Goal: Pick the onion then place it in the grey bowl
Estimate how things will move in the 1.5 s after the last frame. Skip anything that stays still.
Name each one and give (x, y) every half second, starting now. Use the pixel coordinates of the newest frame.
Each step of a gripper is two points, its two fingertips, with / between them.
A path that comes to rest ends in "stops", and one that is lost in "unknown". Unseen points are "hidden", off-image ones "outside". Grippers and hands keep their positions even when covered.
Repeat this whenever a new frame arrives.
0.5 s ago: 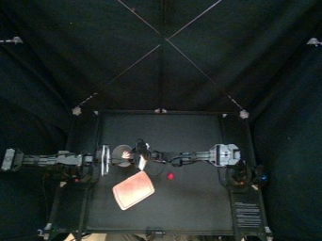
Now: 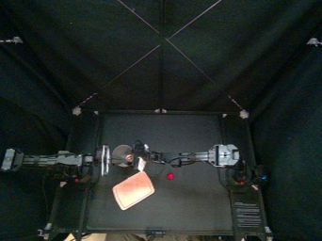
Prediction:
pale striped onion: (129, 158) (123, 158) (124, 160) (124, 161)
right gripper: (126, 161)/(130, 150) (146, 159)/(150, 148) (156, 167)/(158, 155) (166, 175)/(166, 162)

